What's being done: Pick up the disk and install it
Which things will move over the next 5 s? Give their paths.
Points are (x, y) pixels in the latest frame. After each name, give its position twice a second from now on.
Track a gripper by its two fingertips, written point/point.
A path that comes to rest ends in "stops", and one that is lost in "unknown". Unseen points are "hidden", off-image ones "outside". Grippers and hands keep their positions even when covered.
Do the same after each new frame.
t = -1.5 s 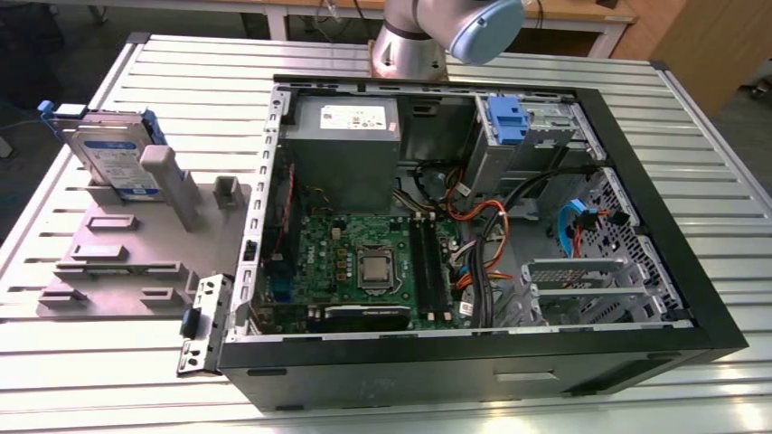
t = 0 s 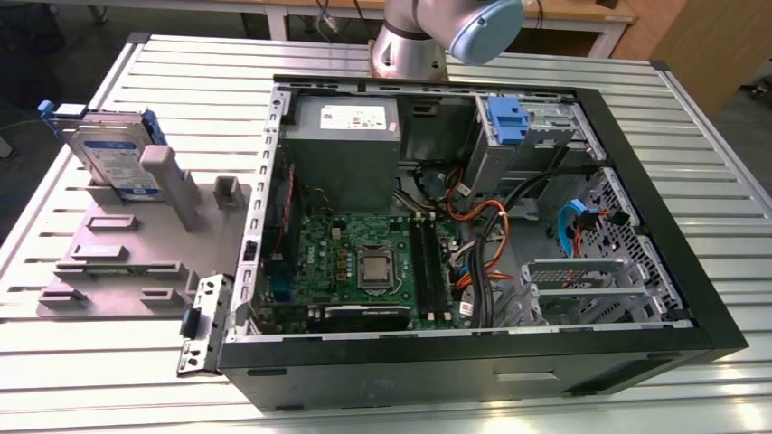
gripper: outside outside outside outside outside outside outside (24, 10)/(23, 10) (30, 20)/(30, 20) (36, 30)/(36, 31) (42, 40)/(42, 40)

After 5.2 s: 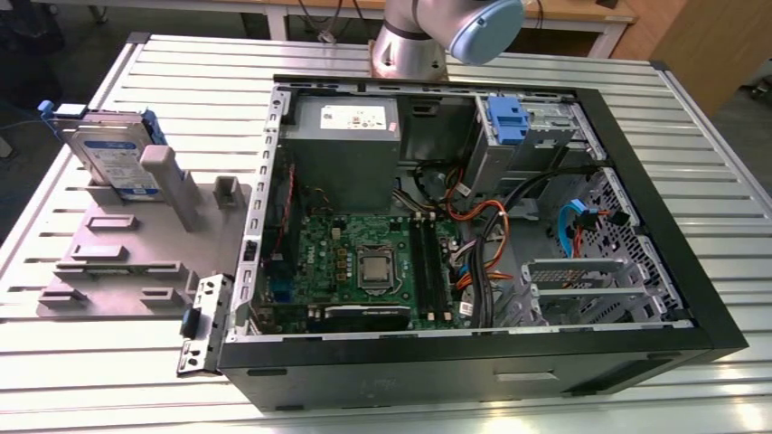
gripper: (45, 44)/(44, 44) (50, 53)/(50, 53) (56, 62)/(55, 62) (61, 70)/(60, 71) (66, 79)/(65, 79) (70, 86)/(70, 87) (75, 94)/(75, 94) (80, 101)/(79, 102) stops

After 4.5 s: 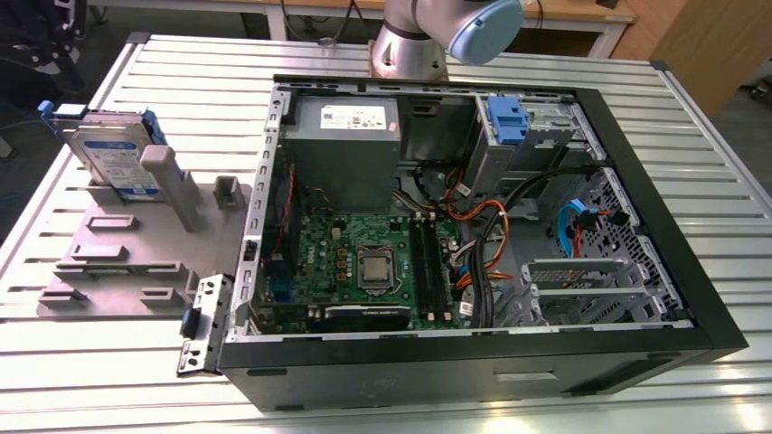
gripper: (83, 99)/(83, 100) (83, 100)/(83, 100) (84, 101)/(84, 101) (86, 103)/(86, 103) (88, 100)/(88, 100) (91, 105)/(90, 106) stops

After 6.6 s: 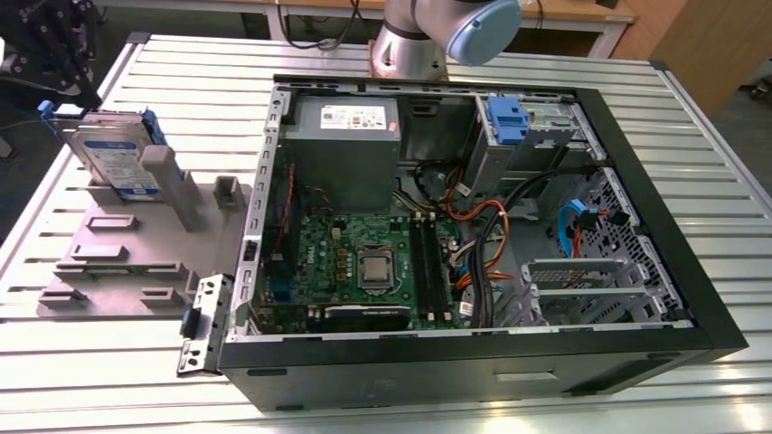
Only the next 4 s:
gripper: (97, 116)/(97, 117) (97, 117)/(97, 117) (100, 114)/(95, 120) (104, 108)/(91, 125) (107, 102)/(86, 129) (109, 99)/(83, 130) (108, 99)/(84, 131) stops

